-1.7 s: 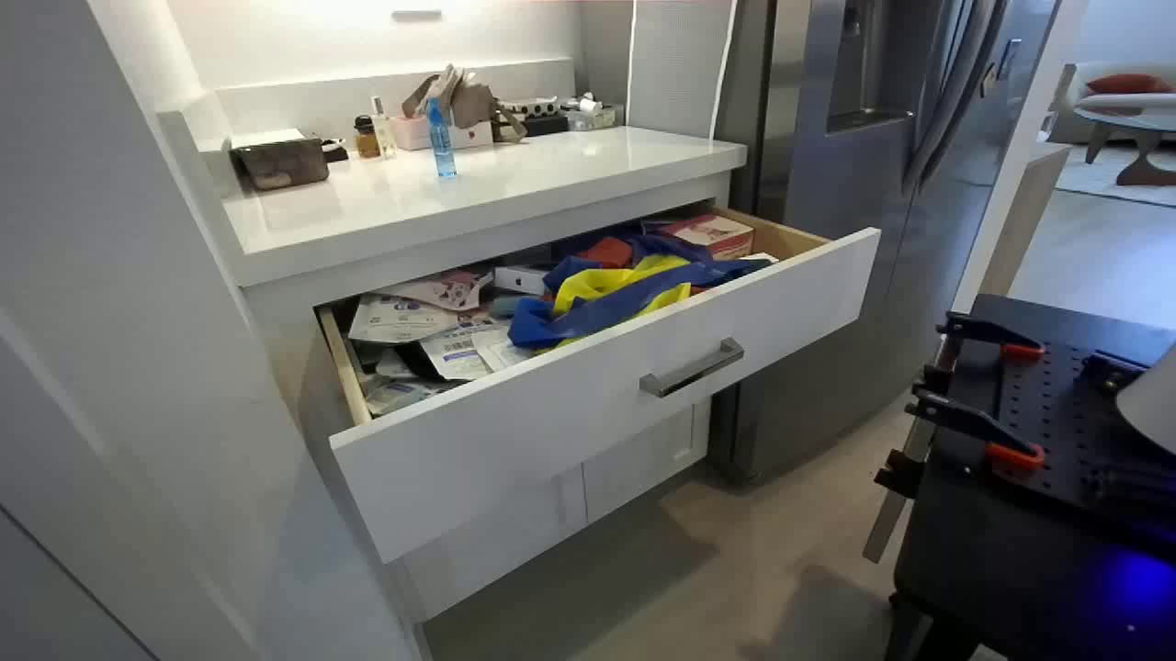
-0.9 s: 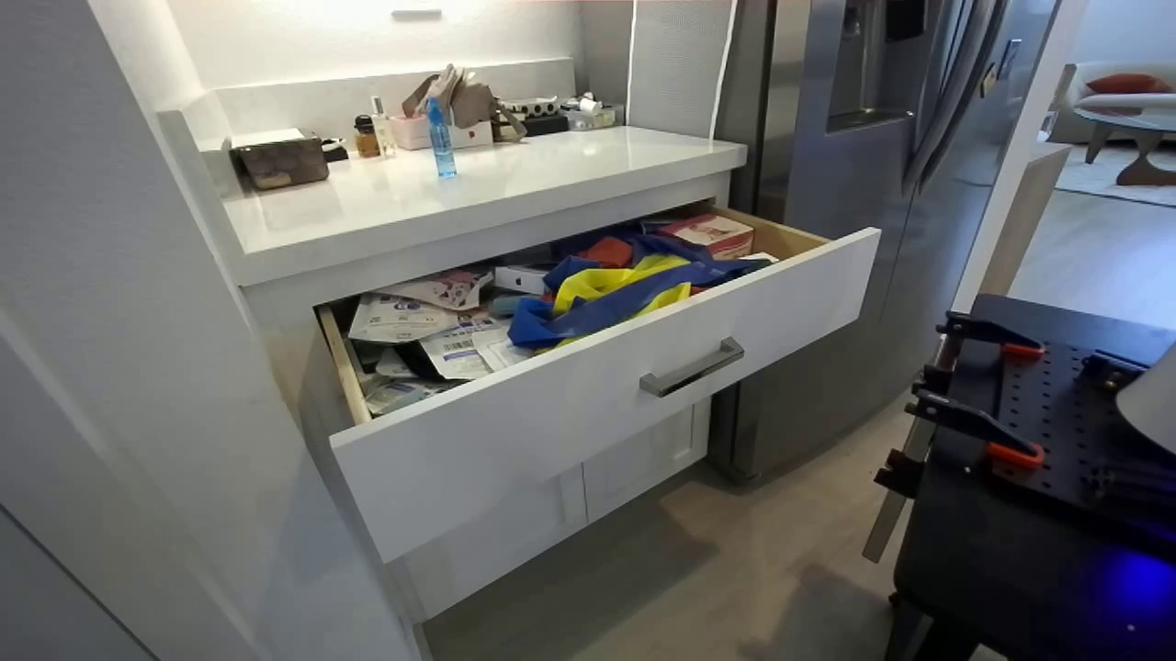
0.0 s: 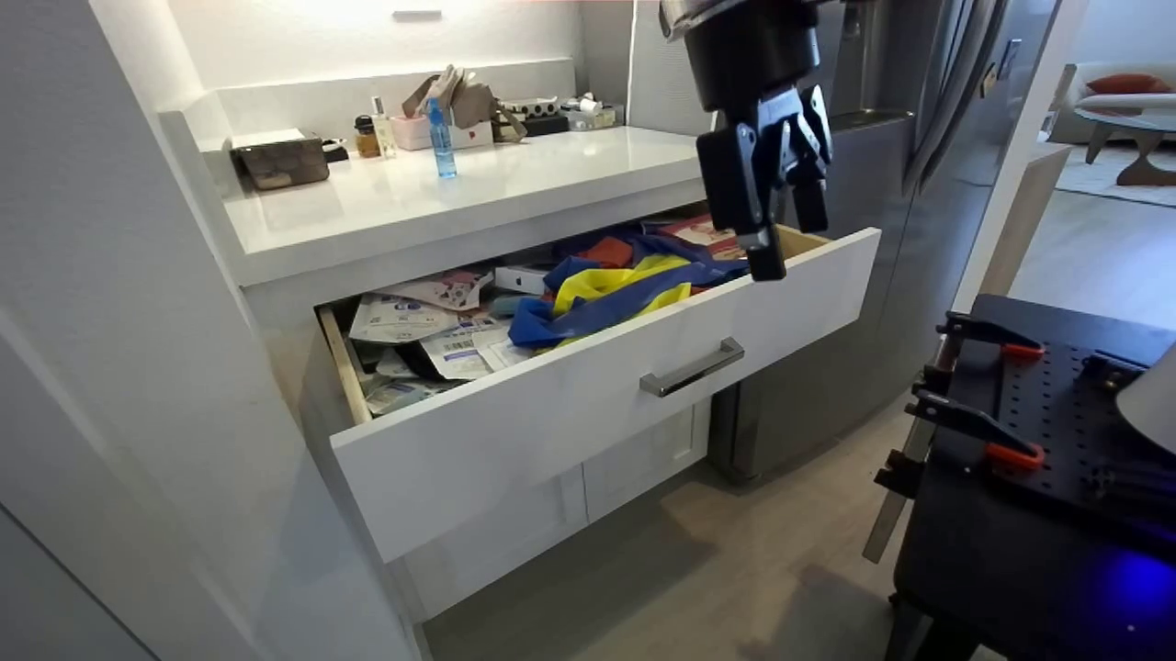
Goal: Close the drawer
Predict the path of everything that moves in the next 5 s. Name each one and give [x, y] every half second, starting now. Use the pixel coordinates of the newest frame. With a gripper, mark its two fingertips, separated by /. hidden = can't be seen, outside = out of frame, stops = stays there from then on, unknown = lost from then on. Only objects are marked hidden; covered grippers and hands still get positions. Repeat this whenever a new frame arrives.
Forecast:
white drawer with metal handle: [584, 353] [584, 353] [584, 353] [584, 353] [584, 353] [584, 353] [580, 348] [575, 344] [562, 330] [552, 318] [543, 309]
gripper: [809, 233]/[767, 275] [811, 312]/[760, 364] [795, 340]/[730, 394] [745, 321]/[684, 366] [677, 318]/[656, 340] [642, 362]/[642, 362] [644, 367]/[644, 368] [637, 360]/[636, 360] [634, 336]/[634, 336] [615, 312]/[614, 313] [590, 293]/[590, 294]

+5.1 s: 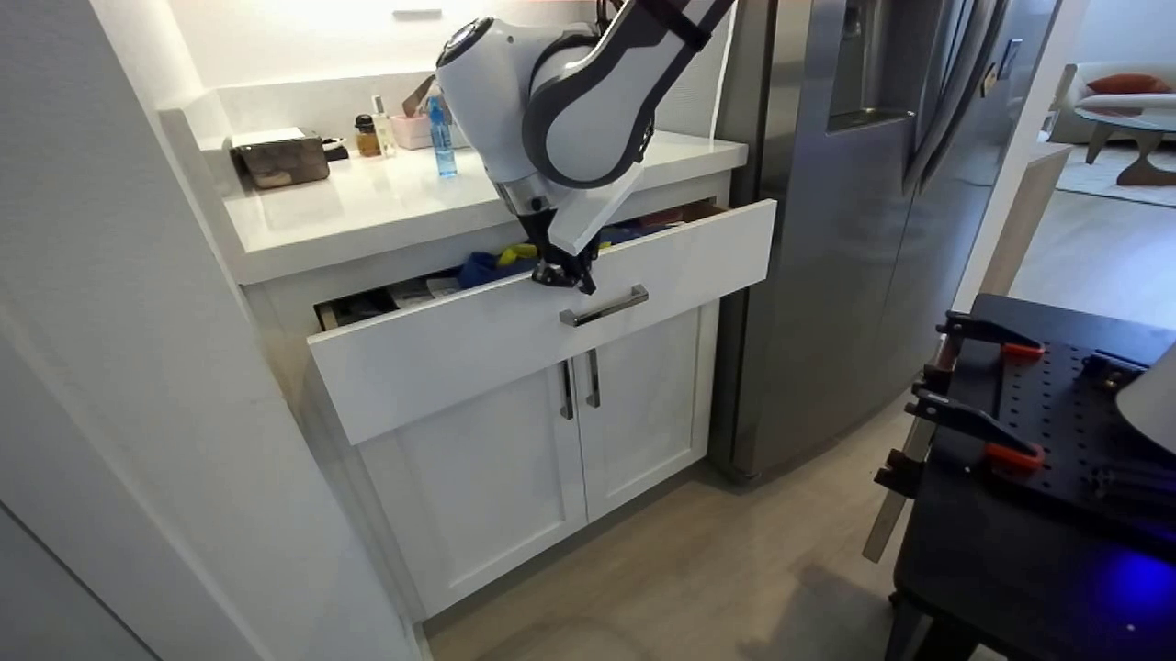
white drawer with metal handle: [540, 307] [537, 304] [534, 302] [531, 299] [526, 295] stops
gripper: [588, 291]/[588, 292] [597, 286]/[597, 286] [609, 284]/[609, 284] [610, 283]/[609, 283] [596, 274]/[596, 275] [591, 270]/[591, 271] [593, 267]/[593, 267] [632, 247]/[632, 248] [647, 227]/[647, 228] [641, 220]/[641, 221] [665, 190]/[662, 197]

